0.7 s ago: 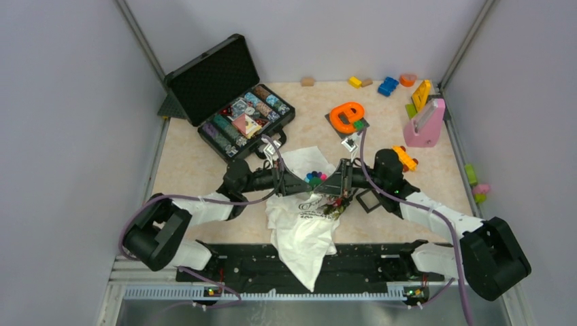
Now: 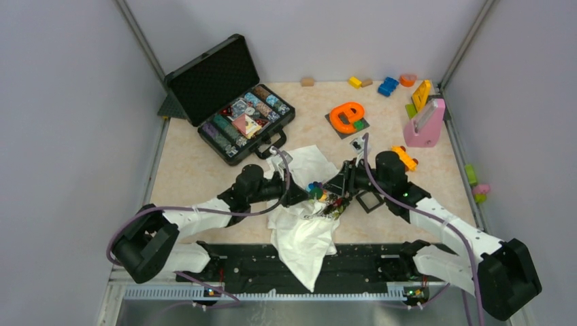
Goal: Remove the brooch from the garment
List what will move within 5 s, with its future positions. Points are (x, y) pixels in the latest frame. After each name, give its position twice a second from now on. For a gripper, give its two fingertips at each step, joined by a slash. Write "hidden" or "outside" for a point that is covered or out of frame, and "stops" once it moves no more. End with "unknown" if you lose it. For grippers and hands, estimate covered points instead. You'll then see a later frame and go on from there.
robot's left gripper: (311, 194)/(311, 194) (311, 196)/(311, 196) (311, 199)/(311, 199) (313, 201)/(313, 201) (314, 201)/(315, 201) (317, 202)/(322, 204) (320, 204)/(324, 207) (323, 207)/(323, 207) (322, 201)/(322, 201) stops
robot's right gripper: (322, 186)/(327, 184) (323, 190)/(326, 189) (317, 210)/(320, 207) (321, 211)/(325, 208) (321, 207)/(321, 207) (321, 205)/(321, 205) (322, 208)/(322, 208) (324, 210)/(324, 210) (323, 206)/(334, 199) (337, 197)/(347, 195) (327, 195)/(330, 194)

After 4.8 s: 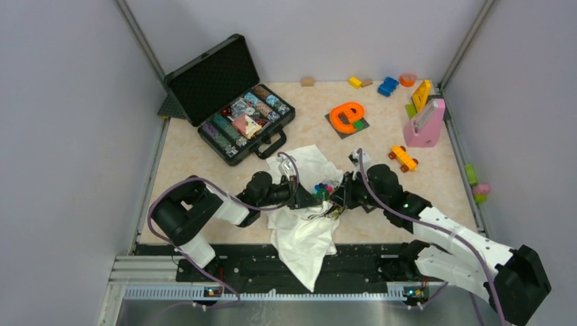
robot's right gripper: (329, 196)/(330, 196) (334, 184)/(344, 183) (330, 197)/(337, 195) (329, 201)/(333, 201) (330, 199)/(330, 199) (331, 199)/(331, 199) (331, 199)/(331, 199) (331, 199)/(337, 197) (331, 200)/(336, 197) (330, 199)/(332, 196) (330, 200)/(331, 199)

